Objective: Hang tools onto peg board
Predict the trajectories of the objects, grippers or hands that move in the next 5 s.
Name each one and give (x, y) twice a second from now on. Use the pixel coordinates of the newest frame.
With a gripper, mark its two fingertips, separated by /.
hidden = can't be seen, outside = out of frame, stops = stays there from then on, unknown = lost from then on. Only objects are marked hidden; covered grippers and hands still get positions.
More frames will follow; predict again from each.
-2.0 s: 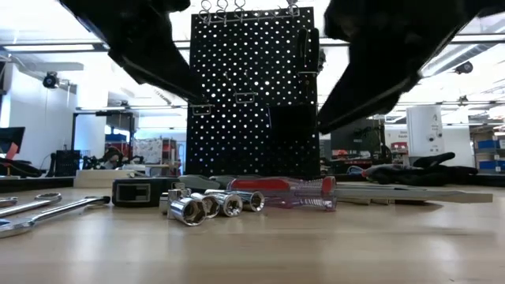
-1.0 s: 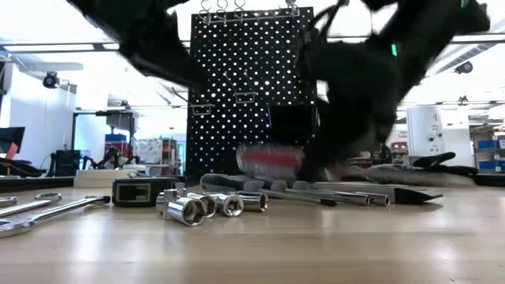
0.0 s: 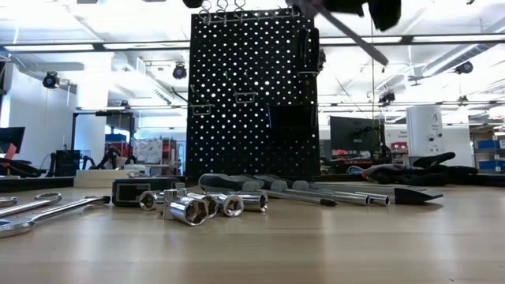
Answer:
red clear-handled screwdriver: (314, 6) (316, 0) (309, 0) (300, 0) (299, 0) hidden hidden hidden hidden hidden hidden
robot's right gripper: outside/(295, 7) outside outside outside outside outside outside/(304, 13) (305, 57)/(320, 65) (322, 93)/(337, 100) stops

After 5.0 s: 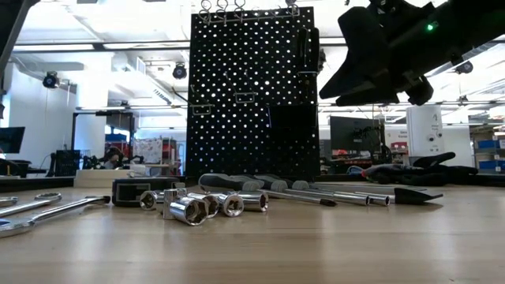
robot's left gripper: outside outside outside outside outside outside outside outside outside (204, 64)/(205, 50) (192, 109)/(195, 98)
robot's right gripper: (322, 95)/(337, 102) (321, 96)/(336, 103) (320, 97)/(336, 103) (320, 96)/(335, 104) (319, 94)/(334, 103) (317, 93)/(333, 102) (316, 92)/(332, 101) (317, 87)/(333, 96) (302, 100)/(315, 113) (287, 139)/(300, 148) (289, 187)/(298, 188)

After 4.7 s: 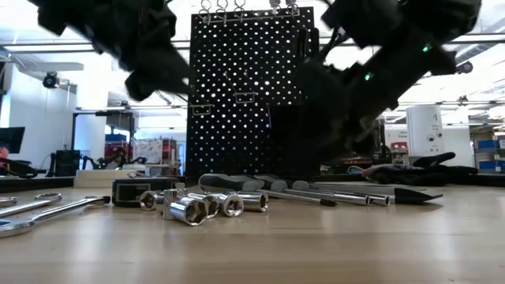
gray-handled nut driver: (316, 190) (323, 190) (330, 190) (333, 178) (315, 122) (298, 65) (287, 26) (289, 15) (289, 12) (281, 10) (286, 6)
robot's left gripper: (194, 89)/(196, 76) (198, 108)/(202, 97) (214, 84)/(216, 72) (202, 103)/(205, 92) (210, 79)/(210, 62) (223, 11)/outside outside outside outside outside outside
robot's right gripper: (282, 161)/(295, 168) (294, 187)/(301, 186) (305, 196)/(311, 195) (312, 201)/(317, 200) (291, 154)/(294, 155) (282, 41)/(284, 44) outside/(262, 0) outside outside outside outside

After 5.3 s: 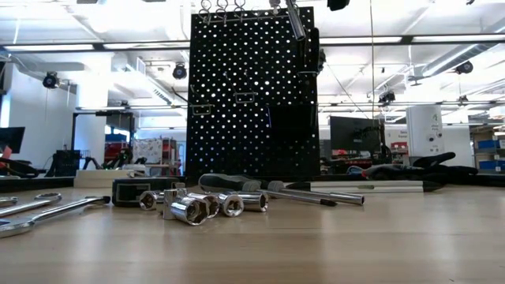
gray-handled nut driver: (290, 4) (268, 3) hidden hidden hidden hidden (257, 0) stops
robot's right gripper: outside outside outside outside outside outside outside/(274, 0) stops

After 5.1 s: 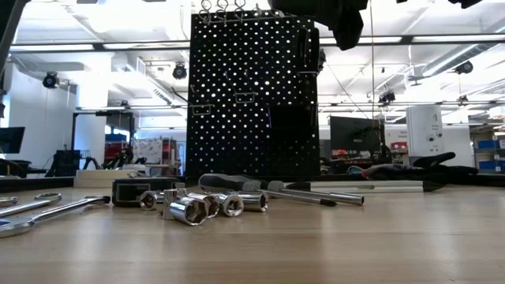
robot's right gripper: outside/(273, 4) outside/(272, 7) outside outside outside outside outside outside outside outside outside

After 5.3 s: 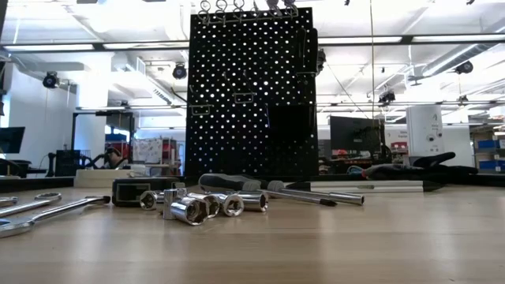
gray-handled Phillips screwdriver: (262, 190) (262, 190) (262, 190) (262, 190) (262, 190) (262, 190) (262, 190) (261, 191) (258, 190) (254, 189) (251, 189)
robot's left gripper: outside outside outside outside outside (201, 33)/(200, 23) (197, 78)/(196, 69) (201, 71)/(200, 62) (201, 79)/(201, 70) (197, 19)/(193, 3) outside
robot's right gripper: outside outside outside outside outside outside (267, 53)/(267, 54) (250, 166)/(262, 165) (265, 209)/(276, 206) (264, 77)/(269, 80) outside

